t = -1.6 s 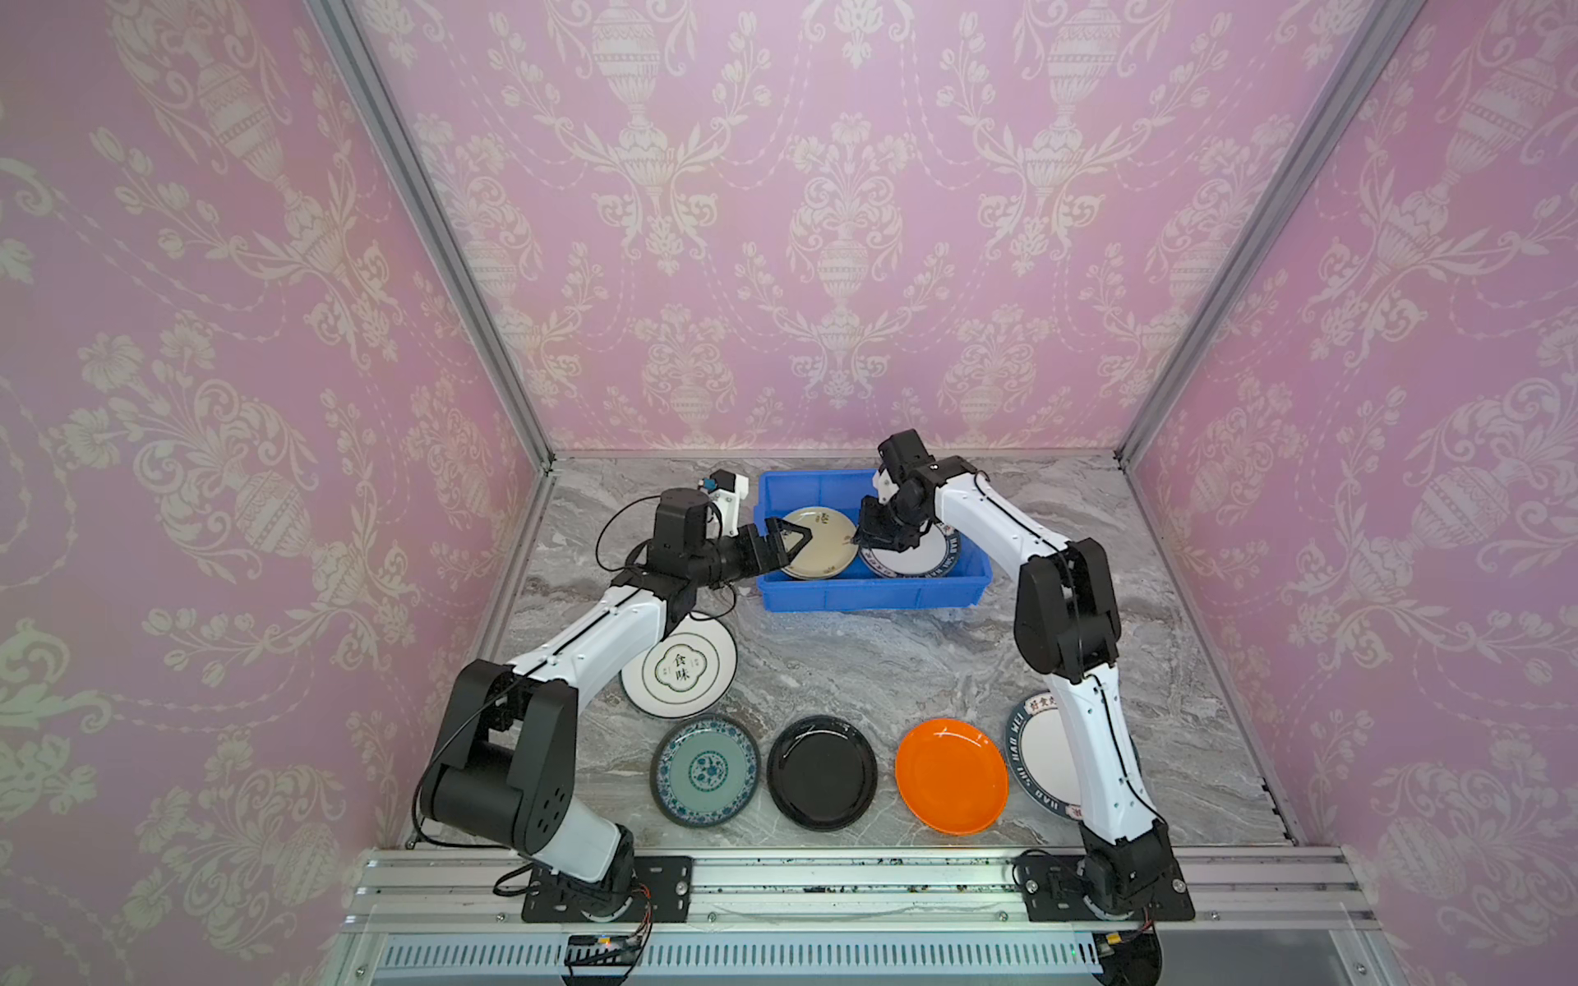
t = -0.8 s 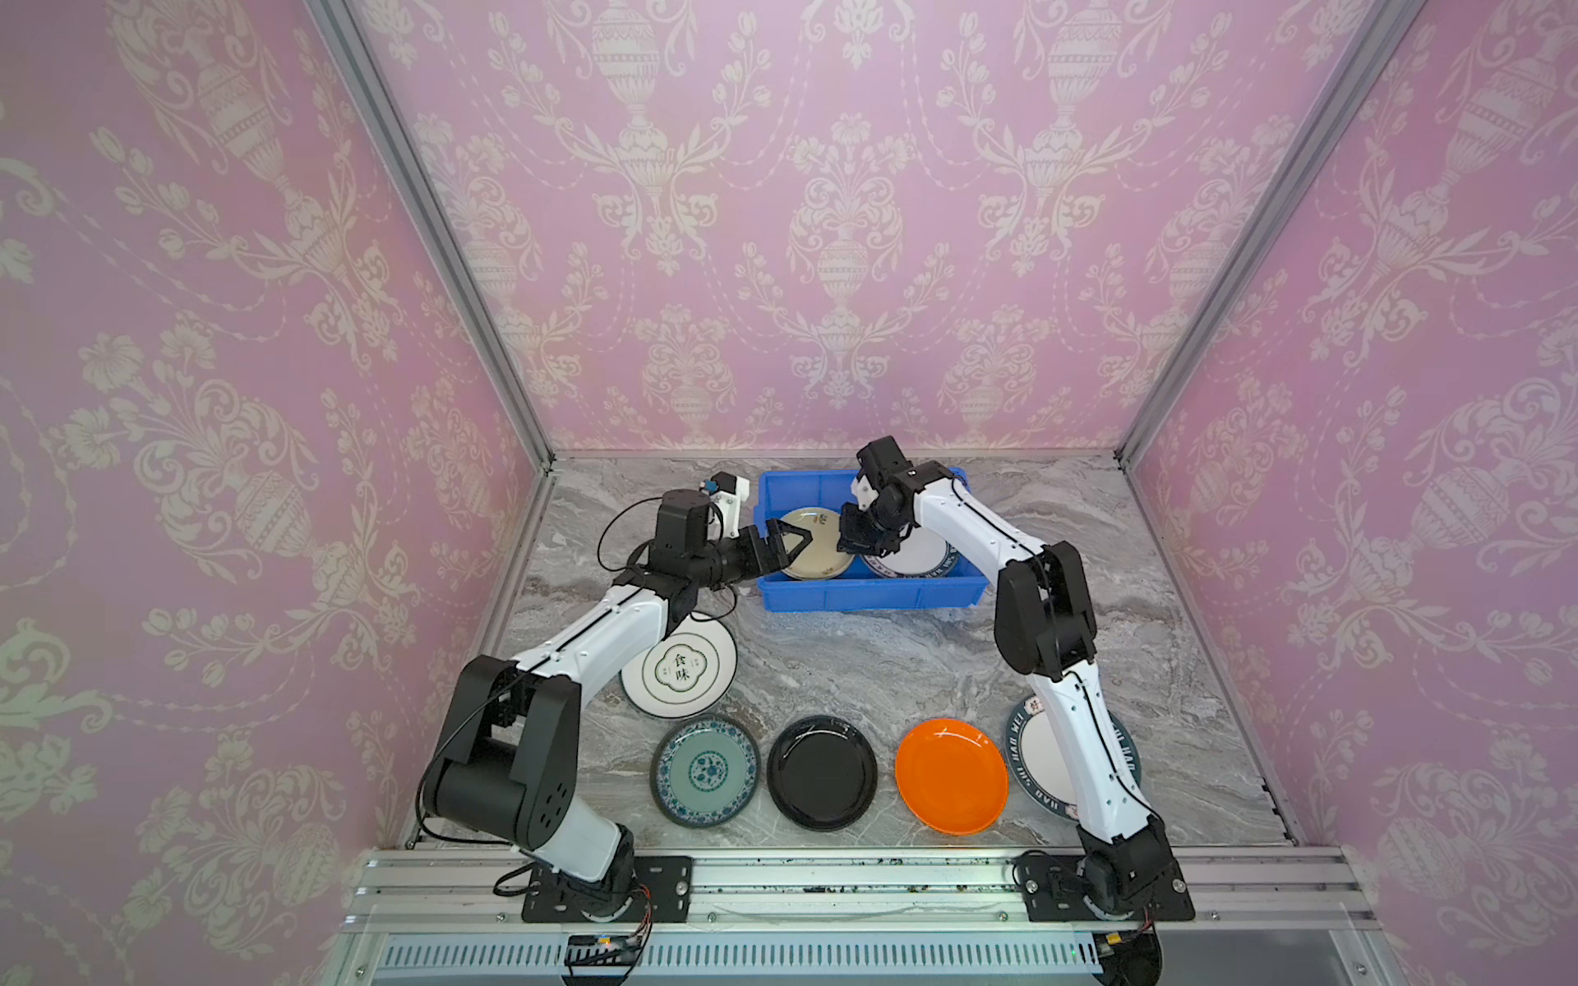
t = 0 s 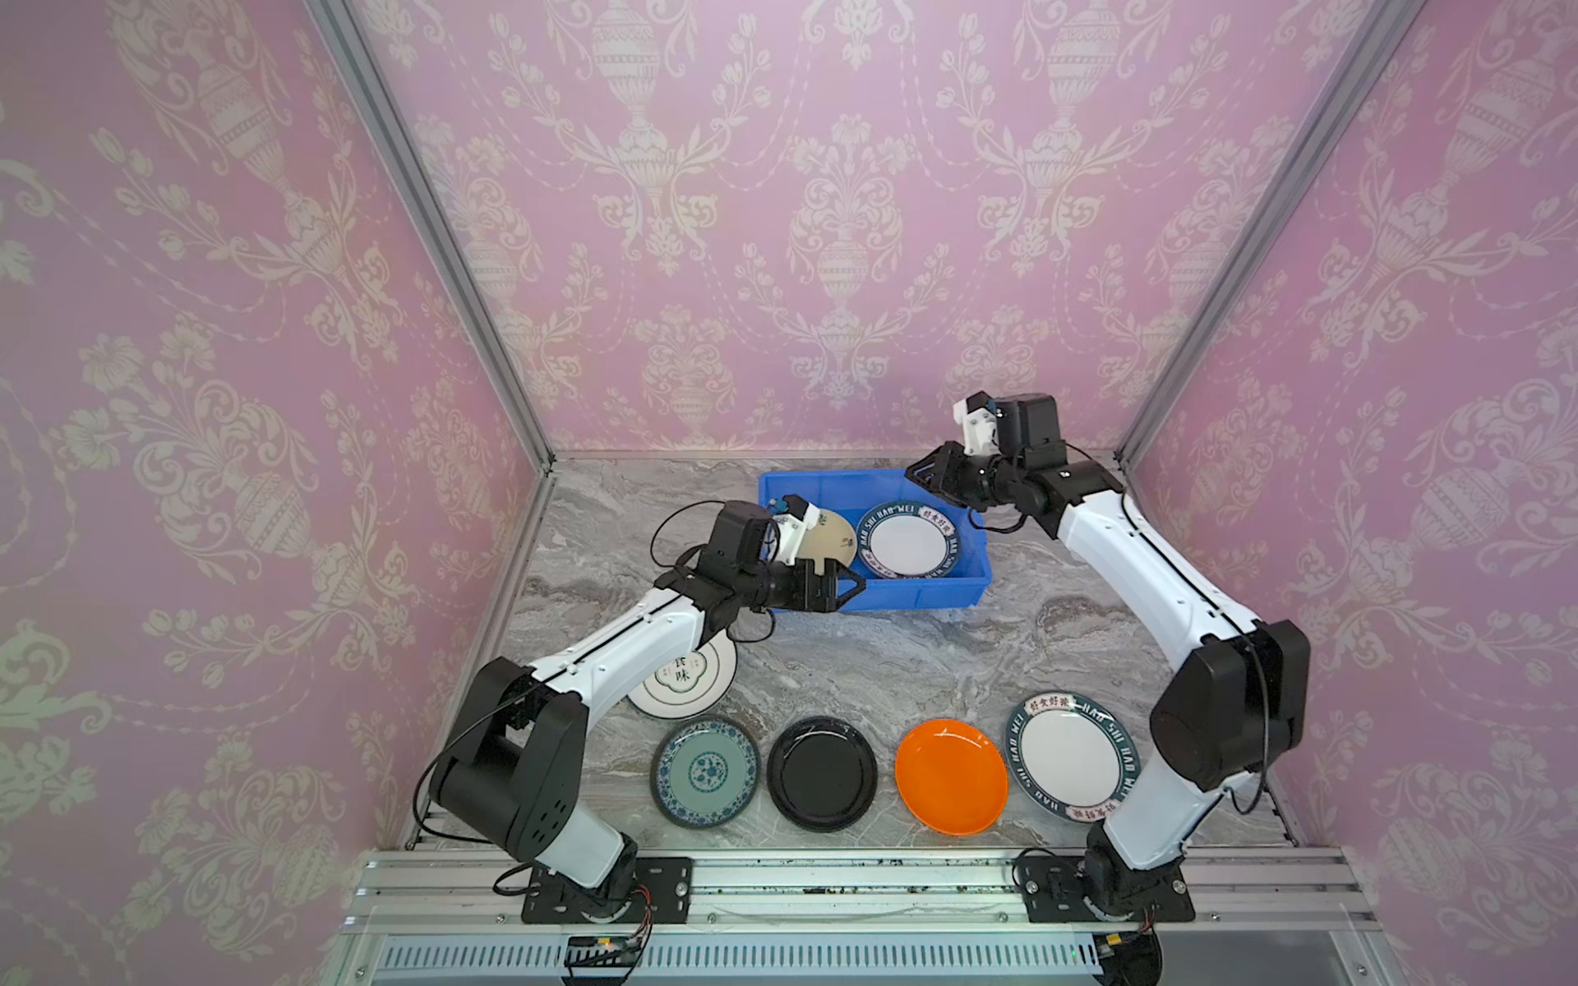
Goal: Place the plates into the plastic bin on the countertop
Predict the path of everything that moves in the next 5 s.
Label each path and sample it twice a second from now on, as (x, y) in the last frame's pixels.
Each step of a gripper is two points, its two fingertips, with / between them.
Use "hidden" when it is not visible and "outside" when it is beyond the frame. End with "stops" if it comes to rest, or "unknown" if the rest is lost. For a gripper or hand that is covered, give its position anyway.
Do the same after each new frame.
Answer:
orange plate: (952, 774) (952, 774) (952, 775) (953, 776) (948, 769) (949, 702) (922, 590) (886, 516) (875, 512) (865, 510) (845, 514)
robot's left gripper: (822, 583)/(863, 585) (894, 702)/(928, 723) (905, 725)/(923, 736) (910, 736)/(920, 741) (915, 740)/(917, 740) (915, 666)/(917, 666) (891, 577)/(892, 577) (838, 513)/(840, 512) (832, 524)/(833, 523) (825, 522)/(827, 521) (737, 523)/(772, 492)
robot's right gripper: (907, 472)/(916, 477) (953, 536)/(963, 542) (971, 553)/(980, 559) (977, 555)/(986, 562) (982, 563)/(991, 570) (981, 564)/(989, 571) (996, 548)/(1003, 556) (964, 527)/(974, 538) (924, 514)/(937, 526) (912, 515)/(913, 516) (890, 497)/(891, 498)

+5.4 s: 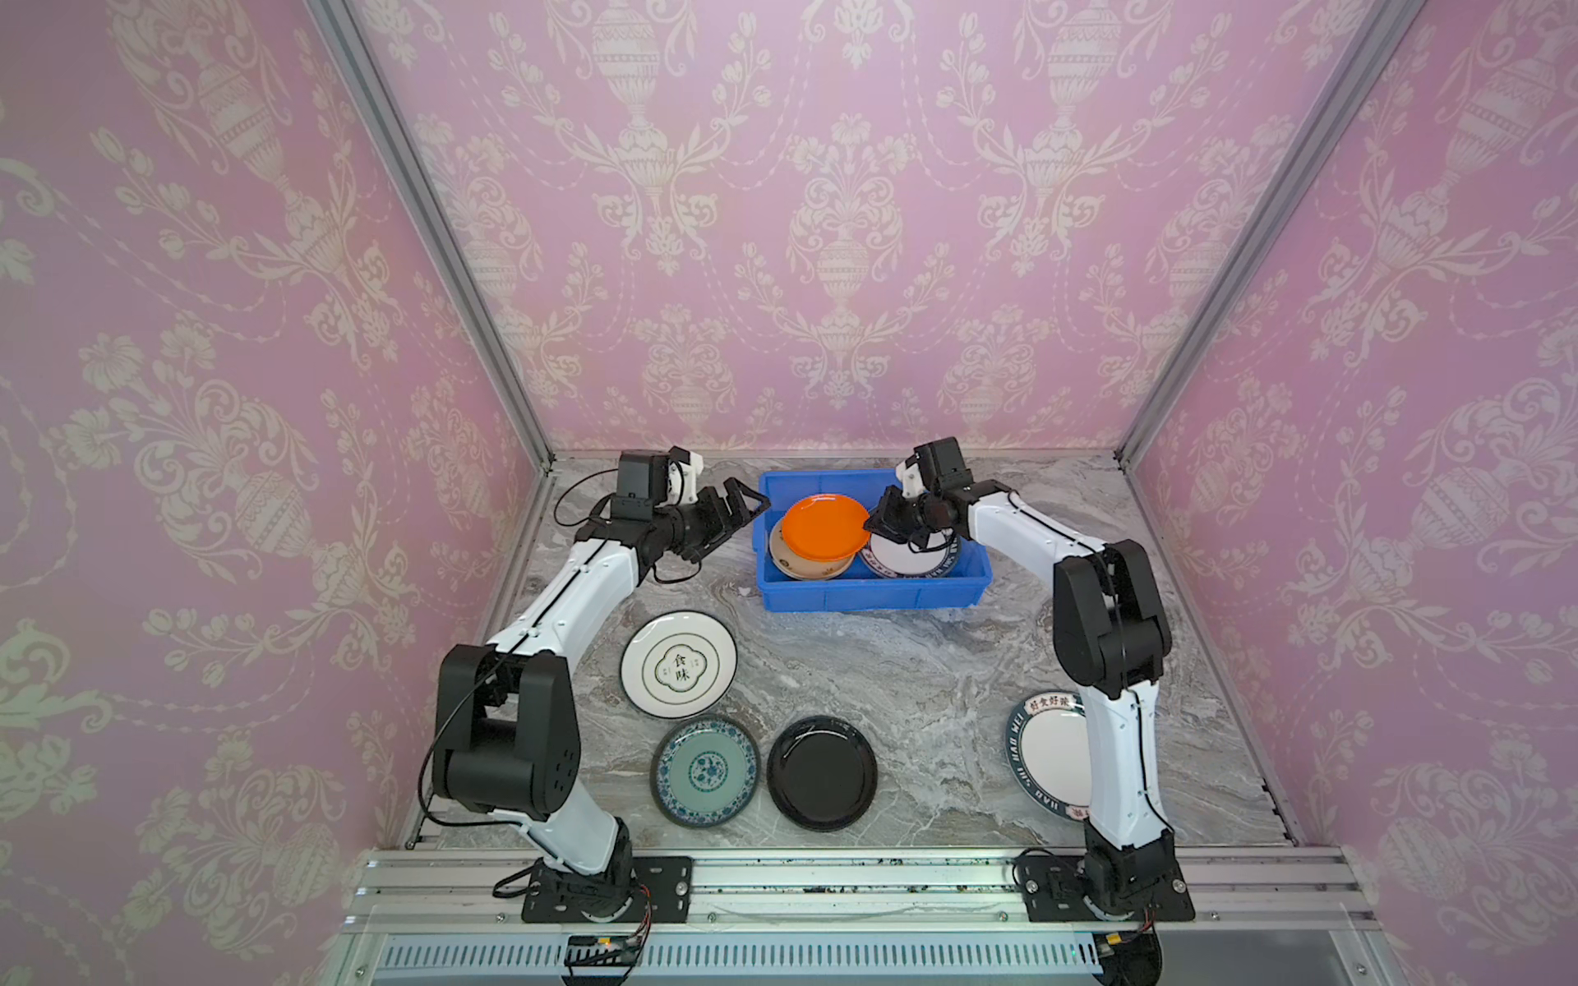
robot's left gripper: (731, 532)/(768, 503) (729, 536)/(767, 508) (729, 542)/(767, 514) (729, 547)/(767, 519) (747, 546)/(785, 521) (783, 560)/(826, 548) (801, 619)/(846, 621) (801, 633)/(846, 636) (801, 637)/(846, 639) (802, 638)/(847, 640) (810, 620)/(855, 621)
robot's right gripper: (865, 525)/(867, 525) (850, 533)/(856, 536) (855, 538)/(865, 542) (842, 530)/(851, 533) (848, 514)/(857, 517) (878, 589)/(888, 591) (876, 684)/(888, 685) (858, 745)/(872, 745) (856, 757)/(866, 758) (858, 763)/(859, 763) (886, 757)/(887, 757)

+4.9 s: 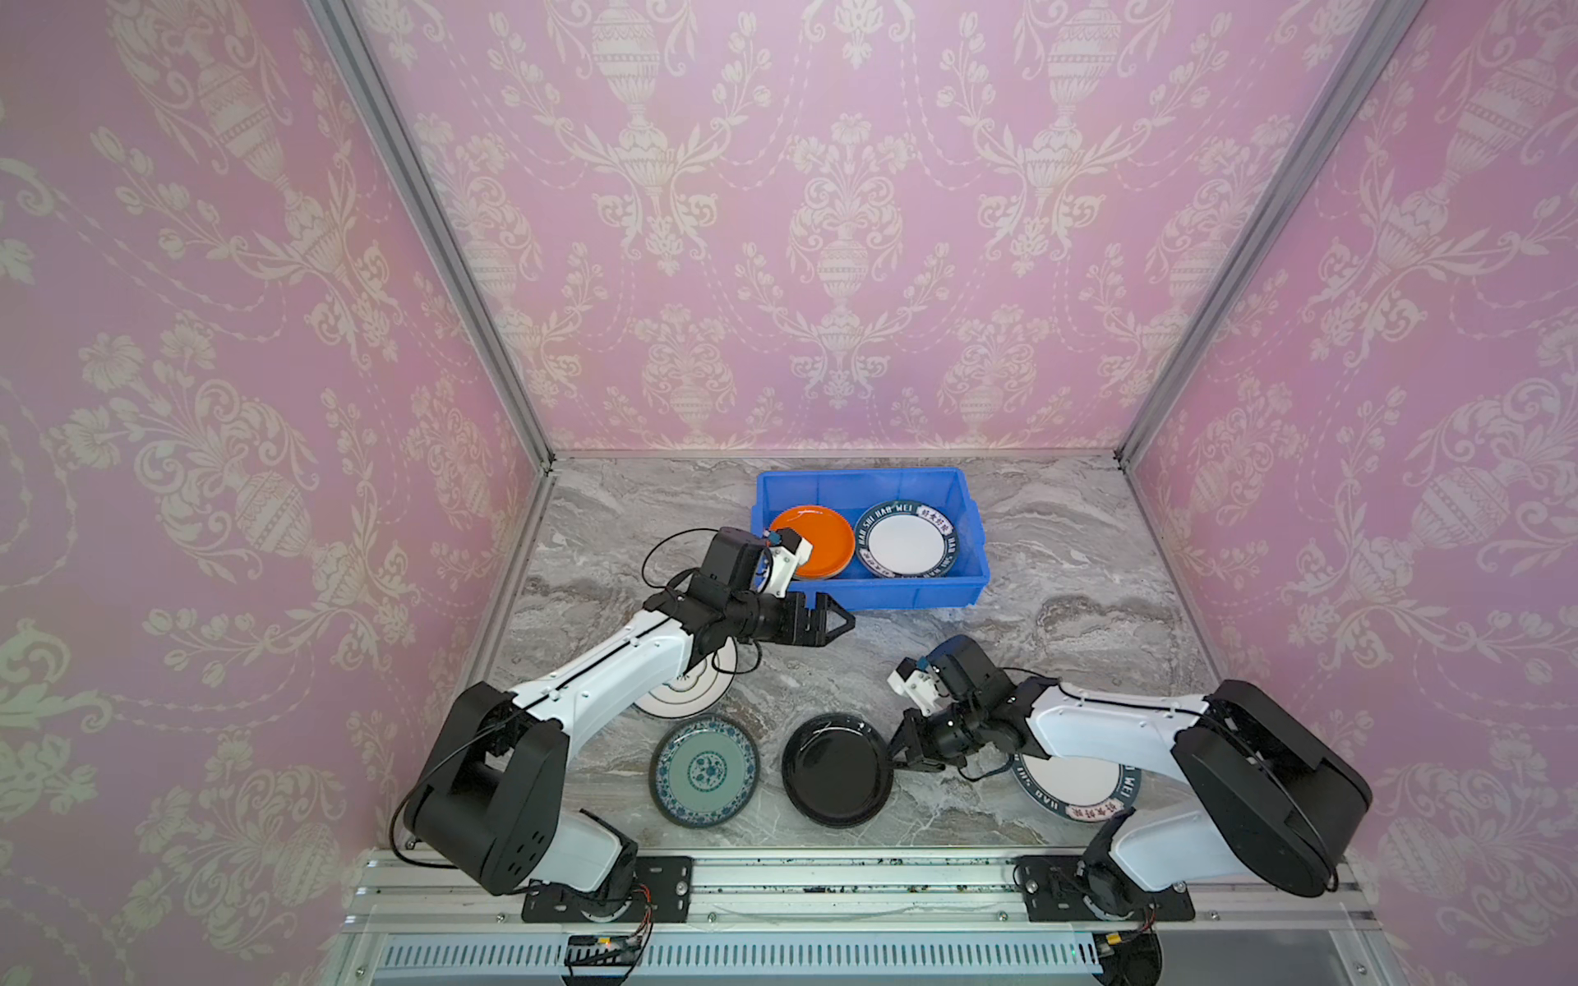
black plate: (838, 769) (860, 722) (879, 624) (864, 535) (828, 524) (811, 525) stops
robot's left gripper: (809, 623)/(853, 624) (815, 609)/(860, 610) (818, 584)/(862, 586) (803, 581)/(848, 583) (785, 577)/(829, 576) stops
robot's right gripper: (880, 763)/(881, 763) (903, 724)/(904, 724) (935, 627)/(936, 627) (895, 513)/(896, 514) (863, 523)/(864, 524) (846, 528)/(849, 530) (847, 530)/(859, 535) (852, 535)/(864, 539) (841, 534)/(852, 538) (827, 535)/(838, 539) (819, 532)/(830, 536)

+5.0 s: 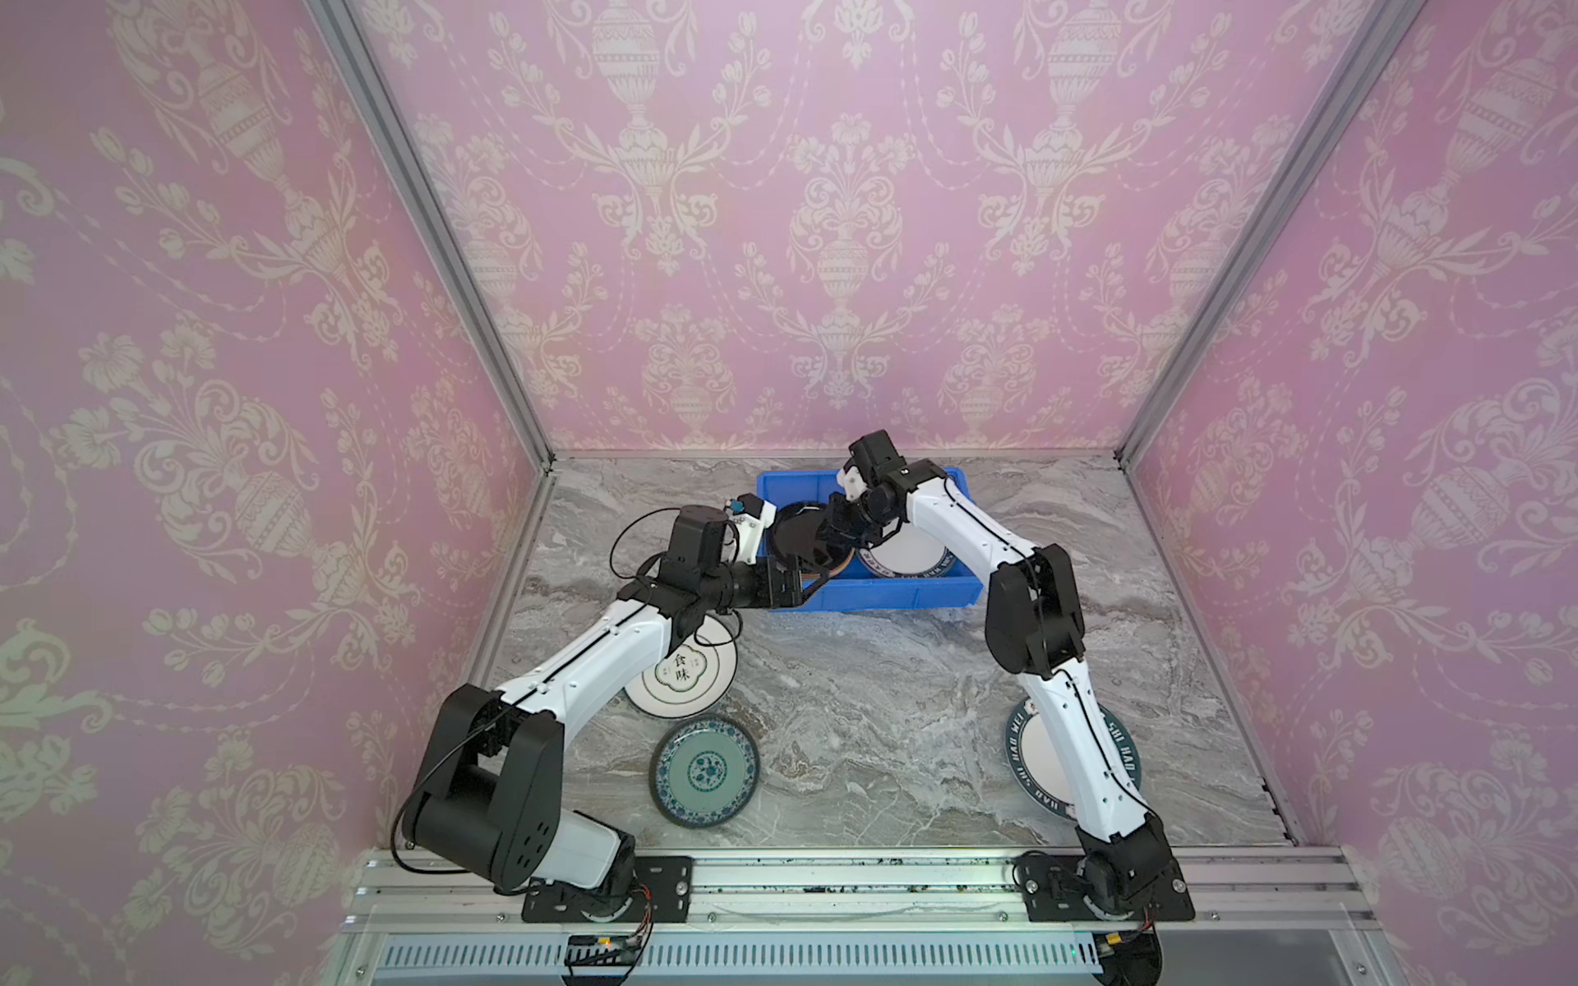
green patterned plate: (705, 772) (705, 772) (705, 772) (705, 772) (705, 772) (705, 772) (737, 766) (780, 704) (807, 604) (829, 514) (811, 531)
robot's left gripper: (784, 579)/(827, 576) (788, 571)/(829, 565) (782, 575)/(823, 570) (758, 616)/(802, 610) (724, 620)/(764, 602) (717, 619)/(755, 601) (716, 622)/(754, 603) (739, 581)/(781, 570) (750, 565)/(792, 557) stops
robot's right gripper: (819, 534)/(829, 538) (816, 488)/(844, 495) (803, 594)/(846, 584) (793, 725)/(811, 721) (761, 746)/(773, 746) (743, 753)/(748, 753) (761, 759)/(761, 759) (855, 681)/(857, 681) (907, 531)/(908, 532) (866, 519)/(867, 520) (848, 533)/(853, 535)

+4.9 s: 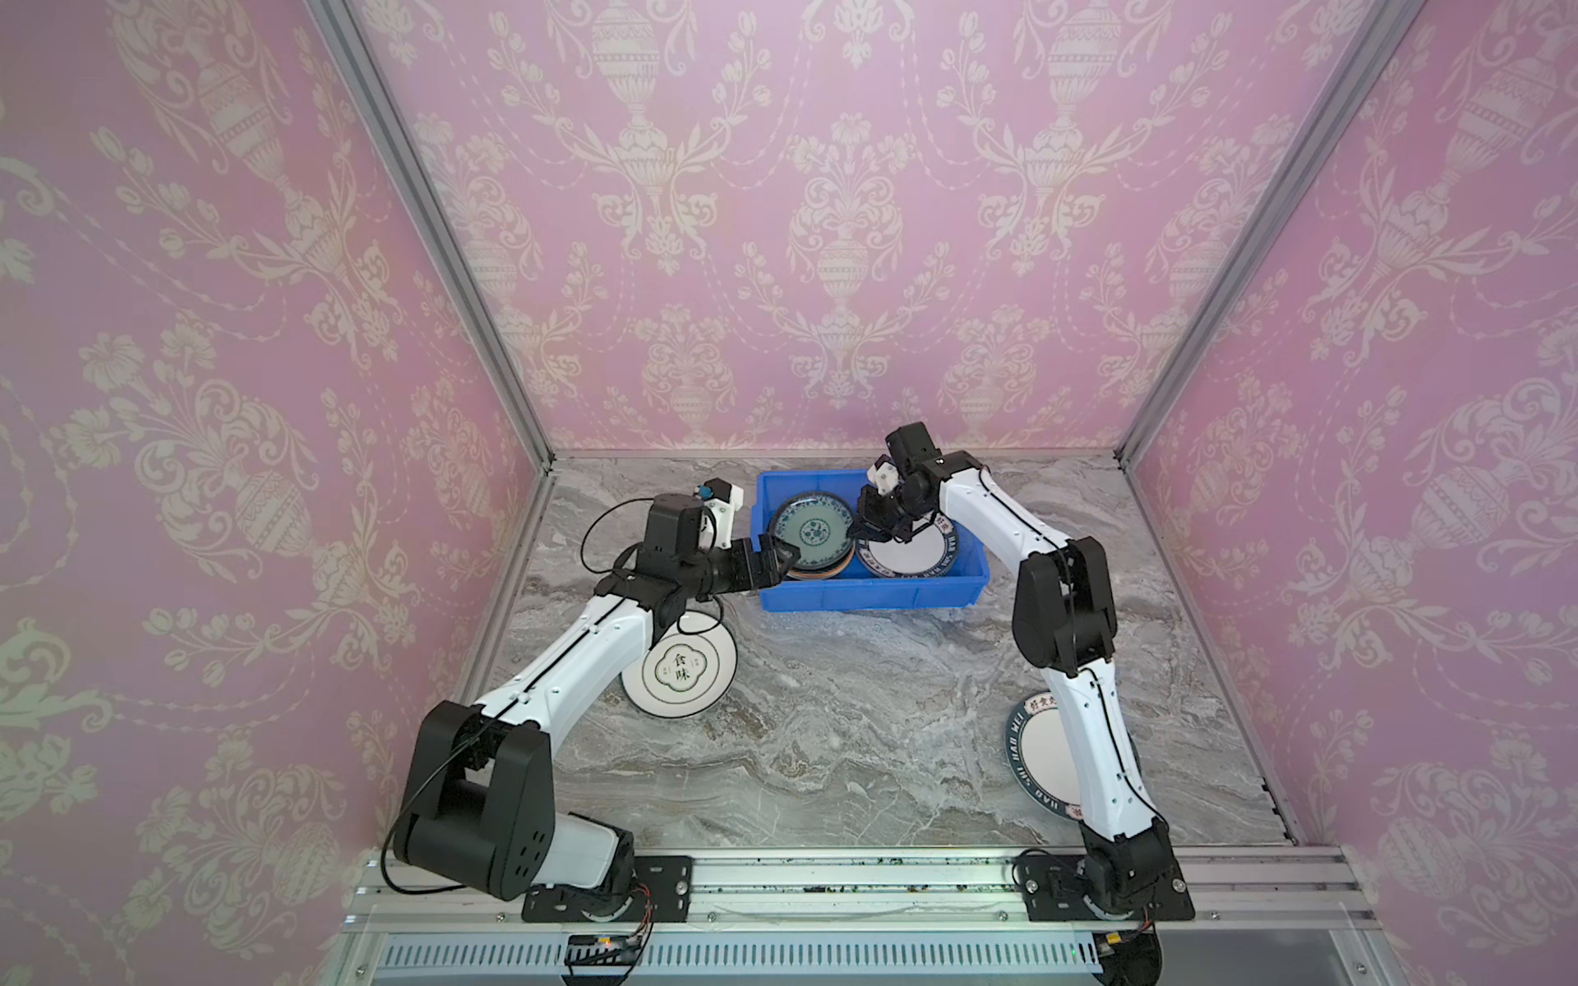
robot's left gripper: (757, 562)/(798, 554) (757, 562)/(798, 554) (754, 562)/(795, 554) (753, 565)/(794, 556) (755, 566)/(795, 556) (755, 569)/(795, 559) (755, 571)/(797, 560) (851, 593)/(892, 598) (951, 669)/(981, 680) (984, 693)/(1012, 702) (997, 710)/(1025, 720)
robot's right gripper: (850, 533)/(851, 534) (853, 533)/(866, 539) (855, 523)/(863, 527) (847, 535)/(854, 537) (848, 530)/(858, 534) (842, 521)/(852, 524) (852, 530)/(866, 534) (941, 495)/(956, 500) (999, 557)/(1013, 564) (1022, 574)/(1034, 582) (1036, 591)/(1048, 599)

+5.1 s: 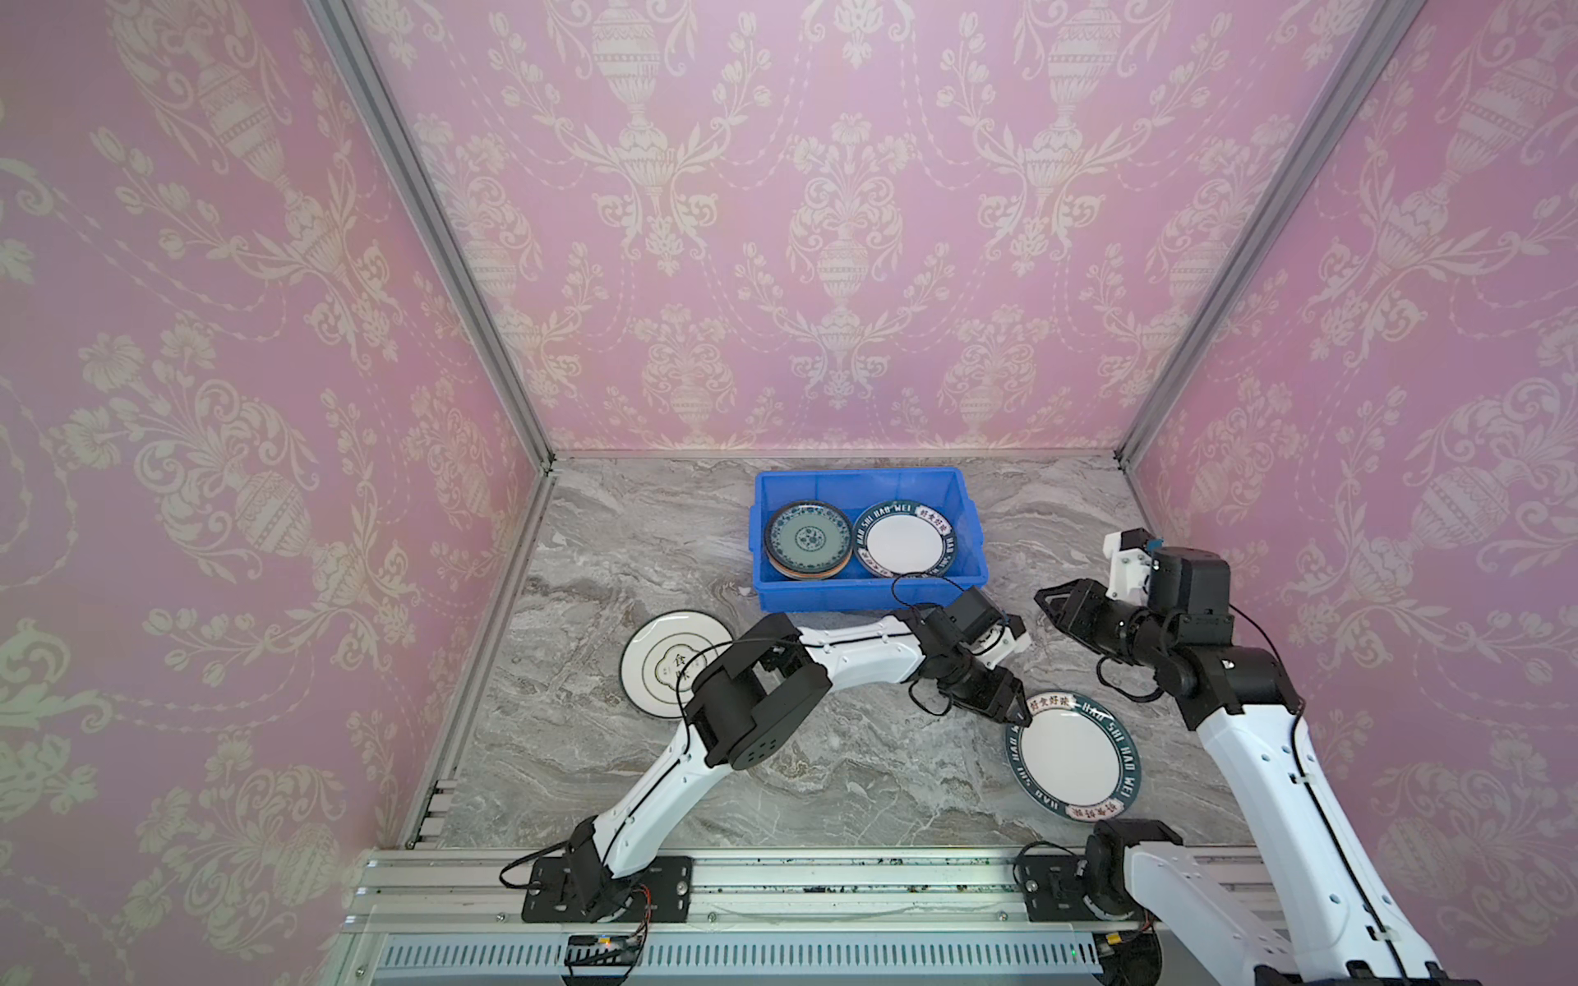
white plate with dark lettered rim: (1073, 754) (1073, 754) (1077, 769) (1055, 772) (958, 610) (903, 516) (905, 520) (903, 521) (905, 524) stops
robot's left gripper: (1001, 712)/(1027, 722) (1011, 722)/(1027, 727) (1024, 728)/(1026, 729) (1006, 723)/(1008, 724) (910, 560)/(913, 561) (855, 506)/(858, 506) (860, 501)/(862, 500) (861, 510)/(863, 509) (864, 517)/(866, 516) (864, 517)/(877, 513) (852, 535)/(872, 533)
robot's right gripper: (1038, 595)/(1051, 603) (1047, 608)/(1059, 616) (1055, 614)/(1068, 622) (1078, 605)/(1092, 615) (1112, 553)/(1127, 564) (1097, 531)/(1110, 543) (1086, 534)/(1097, 546) (1079, 533)/(1090, 545) stops

